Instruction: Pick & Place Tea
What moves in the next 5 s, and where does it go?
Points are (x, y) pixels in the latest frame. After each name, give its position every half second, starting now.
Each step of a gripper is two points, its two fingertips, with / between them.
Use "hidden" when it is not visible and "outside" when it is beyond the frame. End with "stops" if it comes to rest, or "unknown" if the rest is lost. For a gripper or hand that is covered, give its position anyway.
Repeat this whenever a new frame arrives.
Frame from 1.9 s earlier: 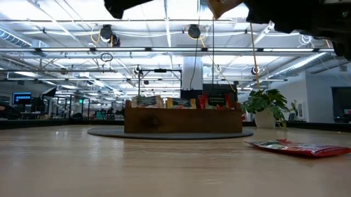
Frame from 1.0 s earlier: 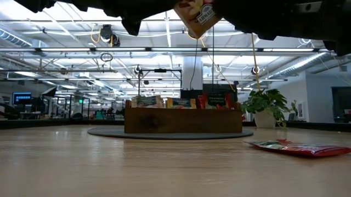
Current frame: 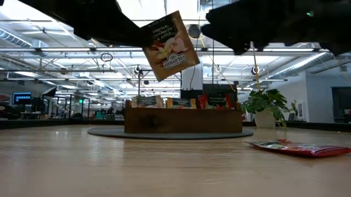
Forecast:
tan vanilla cinnamon apple tea packet: (169, 47) (170, 50) (169, 51) (169, 50) (162, 58) (156, 69) (152, 82) (147, 95) (145, 103) stops
left gripper: (153, 39)/(152, 42) (154, 43)/(153, 45) (149, 42)/(147, 44) (141, 40)/(139, 42) (114, 49)/(111, 52) (93, 57)/(91, 60) (90, 56)/(89, 60) (88, 56)/(86, 60) (90, 58)/(89, 62) (101, 65)/(99, 69) (108, 70)/(105, 73)
right gripper: (207, 16)/(201, 30) (184, 17)/(186, 30) (174, 23)/(177, 32) (168, 31)/(170, 35) (163, 42)/(164, 45) (158, 55)/(159, 57) (153, 68)/(154, 70) (148, 81)/(149, 84) (146, 87)/(147, 89) (147, 81)/(149, 83) (148, 80)/(150, 83)

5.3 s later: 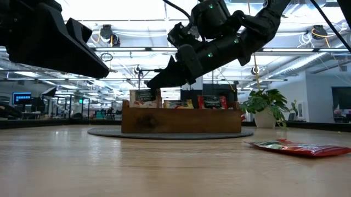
red strawberry tea packet: (299, 148) (299, 148) (299, 148) (299, 148) (299, 148) (299, 148) (297, 147) (281, 144) (273, 143) stops
left gripper: (108, 71)/(105, 74) (109, 70)/(106, 74) (133, 78)/(130, 81) (234, 123)/(229, 125) (244, 147)/(237, 149) (243, 140)/(229, 145) (254, 134)/(228, 142) (254, 128)/(227, 140) (270, 120)/(237, 134) (286, 114)/(249, 129) (267, 122)/(237, 134)
right gripper: (147, 84)/(149, 86) (157, 85)/(160, 87) (211, 64)/(204, 60) (340, 109)/(300, 81) (339, 132)/(325, 113) (346, 144)/(326, 119) (339, 146)/(315, 116) (314, 151)/(302, 127) (306, 153)/(300, 132) stops

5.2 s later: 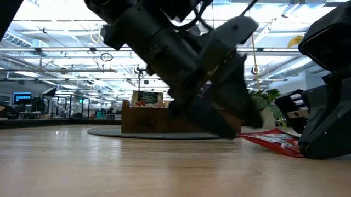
red strawberry tea packet: (275, 143) (277, 126) (279, 108) (275, 121) (277, 137) (285, 143) (286, 143) (291, 142) (301, 143) (304, 144) (309, 143)
left gripper: (259, 125)/(233, 136) (267, 130)/(248, 138) (275, 135)/(264, 139) (270, 141)/(263, 144) (271, 142)/(258, 146) (275, 125)/(261, 131) (278, 111)/(274, 114) (289, 130)/(283, 133) (290, 145)/(283, 148) (295, 123)/(289, 126) (297, 127)/(291, 130)
right gripper: (305, 153)/(299, 131) (300, 152)/(298, 129) (296, 151)/(296, 127) (296, 151)/(296, 126) (320, 140)/(303, 114) (327, 123)/(308, 97) (287, 125)/(306, 111) (281, 131)/(311, 134) (284, 128)/(316, 135) (303, 125)/(312, 118) (332, 134)/(327, 117)

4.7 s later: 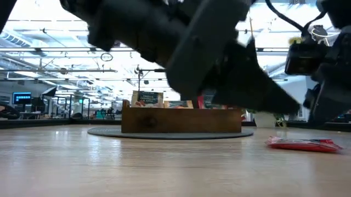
red strawberry tea packet: (304, 144) (313, 142) (315, 143) (316, 143) (318, 144) (259, 93) (223, 85) (211, 90) (214, 99) (217, 109) (218, 109)
left gripper: (298, 108)/(293, 111) (296, 139)/(290, 143) (299, 140)/(293, 144) (302, 141)/(296, 144) (288, 143)/(284, 146) (222, 111)/(216, 113) (163, 109)/(158, 112) (158, 91)/(154, 95) (155, 93)/(151, 96) (153, 95)/(148, 98) (130, 103)/(125, 105)
right gripper: (313, 124)/(306, 106) (346, 141)/(341, 125) (331, 138)/(332, 130) (316, 135)/(324, 135) (316, 138)/(308, 119) (276, 76)/(279, 73) (231, 69)/(234, 68) (221, 75)/(223, 74) (223, 86)/(225, 85) (225, 97)/(227, 96) (236, 94)/(238, 94)

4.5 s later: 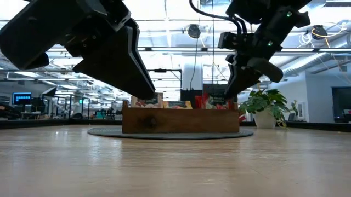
left gripper: (153, 95)/(148, 98) (130, 103)/(125, 105) (107, 111)/(103, 113) (107, 118)/(104, 119) (115, 124)/(111, 125) (117, 125)/(113, 125) (114, 109)/(111, 109) (109, 68)/(107, 69) (106, 43)/(104, 45) outside (74, 14)/(72, 20)
right gripper: (225, 97)/(227, 96) (236, 94)/(238, 94) (247, 90)/(249, 91) (249, 103)/(251, 104) (240, 118)/(242, 118) (235, 123)/(237, 121) (240, 108)/(242, 107) (249, 71)/(252, 72) (260, 47)/(262, 48) (270, 42)/(272, 44) (274, 42)/(276, 45)

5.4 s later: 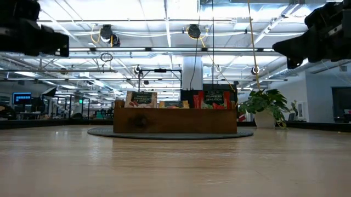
left gripper: (68, 38)/(67, 53) (71, 48)/(68, 65) stops

